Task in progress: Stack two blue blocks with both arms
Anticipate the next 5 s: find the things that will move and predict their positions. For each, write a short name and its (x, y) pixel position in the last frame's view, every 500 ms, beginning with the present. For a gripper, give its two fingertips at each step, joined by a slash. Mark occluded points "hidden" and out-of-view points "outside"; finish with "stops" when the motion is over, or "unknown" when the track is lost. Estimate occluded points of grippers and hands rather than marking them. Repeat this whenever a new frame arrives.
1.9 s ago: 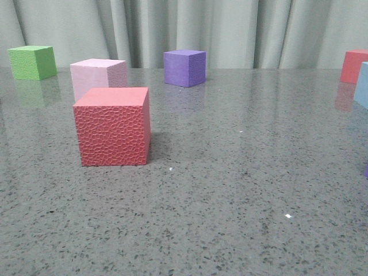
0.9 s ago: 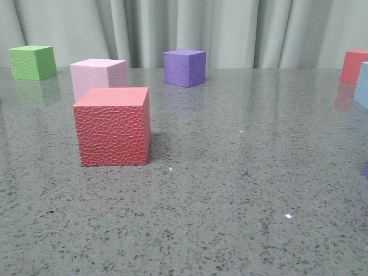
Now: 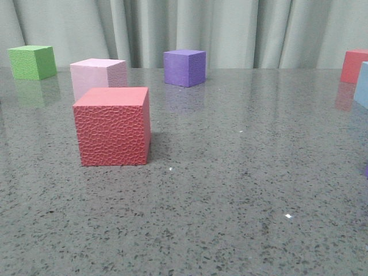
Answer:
light blue block: (367, 86) (367, 86) (367, 86) (367, 86) (367, 86) (367, 86) (367, 86) (367, 86) (367, 86) (367, 86) (367, 68)
robot's right gripper: outside outside outside outside outside outside outside outside (367, 81)/outside outside outside

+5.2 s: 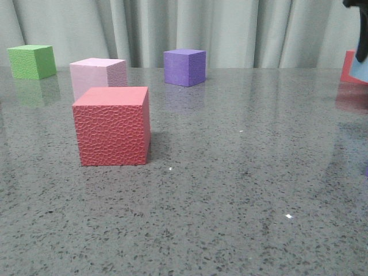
light blue block: (367, 60) (302, 39) (235, 64) (225, 73) (224, 76) (221, 83) (220, 86) stops
robot's right gripper: (366, 59)/outside (276, 37)/(308, 43) (214, 61)/(246, 69) (207, 67)/(238, 75) (207, 76)/(238, 83) (203, 77)/(239, 86) (198, 75)/(240, 86) (226, 12)/(271, 22) outside outside outside

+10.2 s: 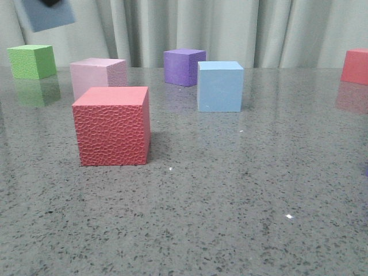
light blue block: (45, 5) (120, 11) (195, 17) (211, 21) (213, 26) (214, 30) (217, 30) (219, 34) (219, 37) stops
robot's left gripper: outside outside outside outside outside/(210, 7) (204, 0)/(211, 10) outside/(216, 8) (210, 1)/(216, 10) (210, 10)/(216, 19) stops

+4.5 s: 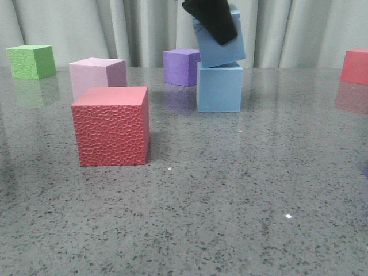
light blue block: (219, 37) (219, 37) (217, 37) (218, 39) (221, 42) stops
robot's left gripper: (210, 10)/(216, 19) (209, 10)/(215, 19) (208, 10)/(214, 20) (204, 9)/(213, 24) (201, 6)/(211, 22) outside outside outside outside outside outside

